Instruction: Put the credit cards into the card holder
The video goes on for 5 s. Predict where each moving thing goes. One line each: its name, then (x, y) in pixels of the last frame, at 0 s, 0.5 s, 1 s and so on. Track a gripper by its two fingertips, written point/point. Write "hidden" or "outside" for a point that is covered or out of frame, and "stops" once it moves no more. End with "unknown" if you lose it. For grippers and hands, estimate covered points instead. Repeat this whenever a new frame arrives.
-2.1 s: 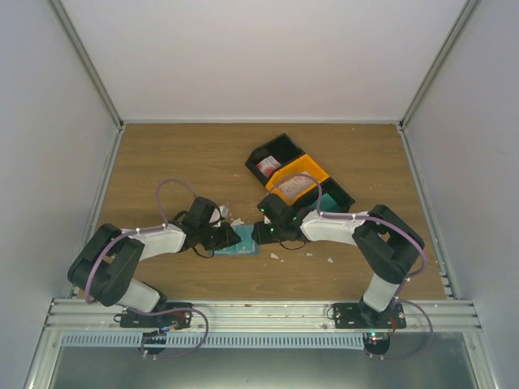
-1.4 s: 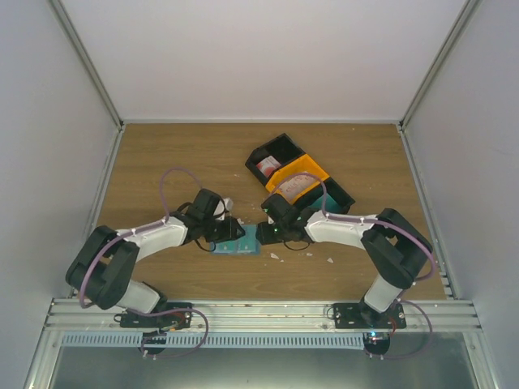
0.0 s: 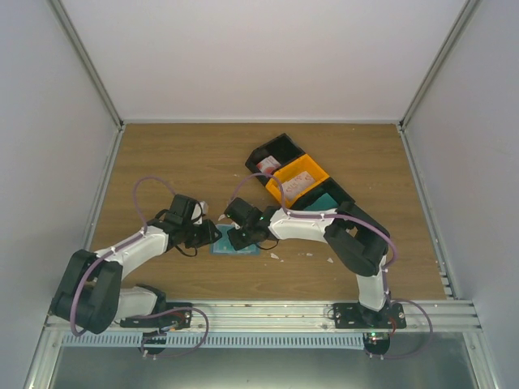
black and orange three-bin card tray: (299, 184) (299, 184) (299, 184) (299, 184) (299, 184) (299, 184) (299, 184) (301, 185) (303, 187) (311, 192) (316, 195)
white credit card with black stripe: (296, 185) (296, 185) (296, 185) (296, 185) (296, 185) (296, 185) (296, 185) (297, 186) (300, 189) (308, 194) (313, 197)
robot's left gripper: (214, 237)/(221, 235) (219, 237)/(224, 236) (224, 239)/(229, 237) (227, 240)/(235, 237) (240, 240)/(252, 238) (223, 218)/(244, 220) (216, 227)/(238, 227) (218, 229)/(240, 226) (217, 230)/(239, 226) (218, 225)/(241, 221) (229, 221)/(250, 217)
robot's right gripper: (234, 241)/(237, 240) (234, 241)/(237, 239) (238, 237)/(246, 234) (255, 223)/(266, 221) (270, 221)/(283, 221) (281, 197)/(300, 198) (274, 182)/(292, 183) (277, 180)/(291, 182) (293, 185)/(308, 186) (307, 188)/(321, 187) (307, 194)/(321, 189)

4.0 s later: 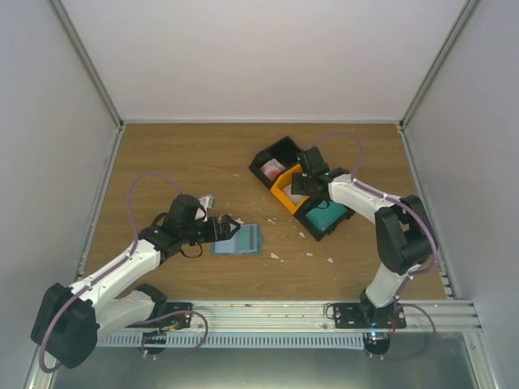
black and orange three-bin card tray: (303, 187) (311, 192) (316, 195) stops
white credit card with black stripe: (300, 190) (308, 194) (313, 197) stops
robot's left gripper: (217, 230)/(239, 226) (218, 225)/(241, 220) (230, 220)/(251, 216) (255, 214)/(267, 211) (279, 212)/(287, 208) (285, 209)/(289, 208) stops
robot's right gripper: (294, 185)/(309, 186) (306, 187)/(320, 186) (307, 195)/(321, 189) (304, 198)/(311, 196) (302, 200)/(305, 199) (302, 199)/(304, 199) (299, 198)/(303, 197) (295, 199)/(299, 198) (292, 205)/(297, 203) stops

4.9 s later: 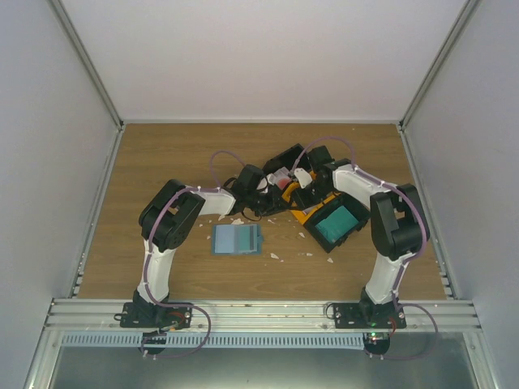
robot's right gripper: (289, 208)/(296, 205) (289, 207)/(296, 204) (291, 206)/(296, 204) (290, 206)/(295, 203) (290, 204)/(296, 202) (291, 203)/(295, 201) (291, 204)/(298, 201) (291, 203)/(294, 202) (291, 202)/(293, 201) (295, 195)/(300, 193) (300, 195)/(311, 191)

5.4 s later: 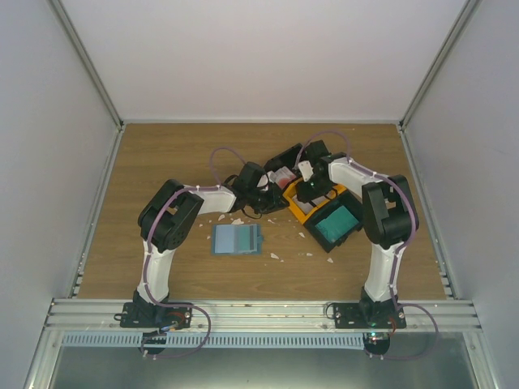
white credit card with black stripe: (308, 200) (308, 200) (307, 199) (306, 198) (302, 194) (295, 187) (278, 198) (273, 205) (272, 210) (263, 216) (245, 234)
robot's left gripper: (285, 207)/(289, 205) (285, 208)/(289, 206) (285, 208)/(289, 206) (285, 207)/(289, 205) (285, 207)/(290, 205) (276, 197)/(286, 194) (260, 198)/(273, 195) (265, 208)/(269, 206) (267, 210)/(267, 210) (232, 219)/(244, 215) (210, 233)/(221, 229)
robot's right gripper: (298, 199)/(309, 195) (296, 201)/(303, 198) (295, 198)/(299, 196) (292, 207)/(297, 205) (299, 199)/(299, 199) (298, 186)/(299, 186) (282, 200)/(282, 200) (278, 205)/(278, 205) (276, 212)/(276, 212) (266, 217)/(266, 217) (246, 235)/(247, 235)

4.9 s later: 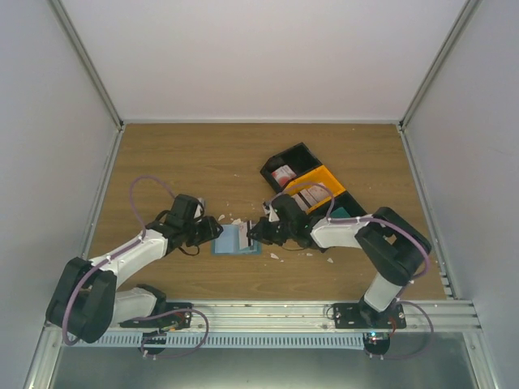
white credit card with black stripe: (247, 234) (238, 235) (233, 237) (228, 238) stops
robot's left gripper: (211, 233)/(222, 228) (210, 238)/(218, 235) (211, 237)/(216, 235) (211, 237)/(216, 236) (213, 239)/(218, 237) (215, 241)/(220, 238) (213, 240)/(223, 237) (214, 220)/(228, 216) (216, 218)/(229, 214) (219, 217)/(232, 212) (221, 212)/(234, 207)
robot's right gripper: (248, 235)/(248, 235) (239, 236)/(239, 236) (236, 239)/(236, 239) (230, 240)/(231, 240) (226, 236)/(235, 240) (222, 237)/(232, 240) (225, 222)/(245, 222) (265, 172)/(285, 171) (279, 163)/(293, 161) (276, 171)/(286, 167) (275, 175)/(281, 172)

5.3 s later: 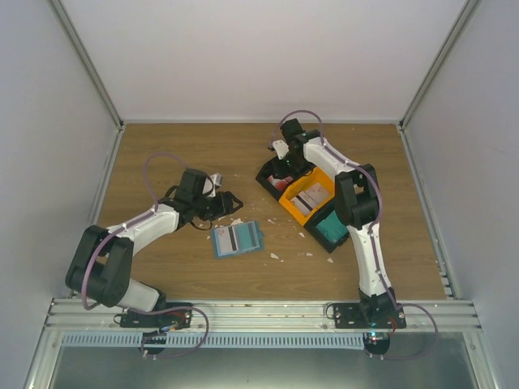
robot's left gripper: (230, 209)/(242, 204) (247, 198)/(254, 195) (254, 195)/(261, 191) (264, 191)/(270, 188) (267, 190)/(270, 189) (267, 190)/(270, 188) (261, 191)/(265, 189) (251, 194)/(255, 193) stops
robot's right gripper: (274, 177)/(280, 175) (274, 178)/(279, 176) (275, 175)/(284, 171) (272, 179)/(279, 176) (271, 176)/(276, 174) (267, 183)/(274, 179) (268, 181)/(280, 175) (263, 189)/(275, 181) (264, 190)/(274, 183) (264, 187)/(274, 181) (266, 183)/(273, 180)

